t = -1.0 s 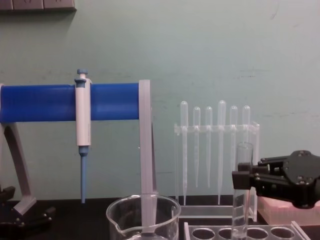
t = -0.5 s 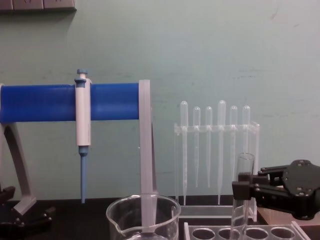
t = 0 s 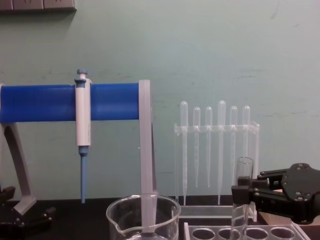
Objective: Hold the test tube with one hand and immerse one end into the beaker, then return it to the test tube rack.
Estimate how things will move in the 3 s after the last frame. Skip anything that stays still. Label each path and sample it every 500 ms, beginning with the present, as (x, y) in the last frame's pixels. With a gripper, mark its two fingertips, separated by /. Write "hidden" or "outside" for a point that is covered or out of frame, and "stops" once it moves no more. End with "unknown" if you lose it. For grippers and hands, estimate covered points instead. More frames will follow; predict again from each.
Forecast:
glass test tube: (240, 218) (249, 222) stops
right gripper: (235, 194)/(240, 184) (231, 191)/(239, 173) (234, 157)/(251, 135) (261, 131)/(290, 122) (282, 157)/(319, 150) (282, 168)/(319, 162) (282, 167)/(319, 161)

